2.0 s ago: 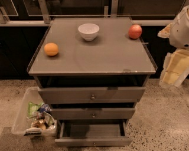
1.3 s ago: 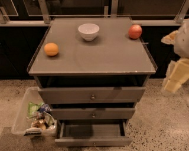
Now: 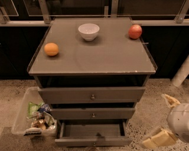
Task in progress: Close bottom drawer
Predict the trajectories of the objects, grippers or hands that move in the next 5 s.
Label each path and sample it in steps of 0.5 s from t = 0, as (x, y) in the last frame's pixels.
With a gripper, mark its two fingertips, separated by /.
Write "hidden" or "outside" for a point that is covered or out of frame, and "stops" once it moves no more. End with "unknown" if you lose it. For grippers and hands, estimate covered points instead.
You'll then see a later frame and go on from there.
robot gripper with yellow fingers: (141, 145)/(162, 95) (141, 144)/(162, 98) (141, 143)/(162, 108) (140, 145)/(161, 116) (139, 146)/(159, 119) (136, 146)/(155, 121) (131, 146)/(149, 124) (129, 147)/(147, 127) (128, 148)/(145, 130) (126, 148)/(143, 132) (125, 148)/(140, 135)

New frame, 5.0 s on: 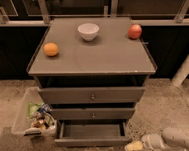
gray wooden drawer with metal knob: (94, 134) (94, 134) (94, 134) (94, 134) (94, 134) (94, 133) (94, 132) (94, 127) (94, 125) (94, 123) (94, 122)
robot gripper with yellow fingers: (125, 148)/(140, 135) (125, 146)/(134, 138) (126, 144)/(130, 140) (126, 143)/(127, 141) (121, 145)/(123, 143) (118, 146)/(120, 144) (118, 145)/(120, 143) (117, 138)/(119, 136) (117, 136)/(119, 134) (116, 134)/(118, 132) (115, 131)/(117, 130)

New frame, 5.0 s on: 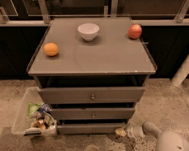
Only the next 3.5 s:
robot gripper with yellow fingers: (115, 131)/(117, 130) (115, 128)/(116, 127) (115, 128)/(116, 126) (118, 130)/(120, 128) (119, 131)/(120, 129) (119, 131)/(120, 129) (115, 134)/(123, 128) (115, 137)/(127, 127)

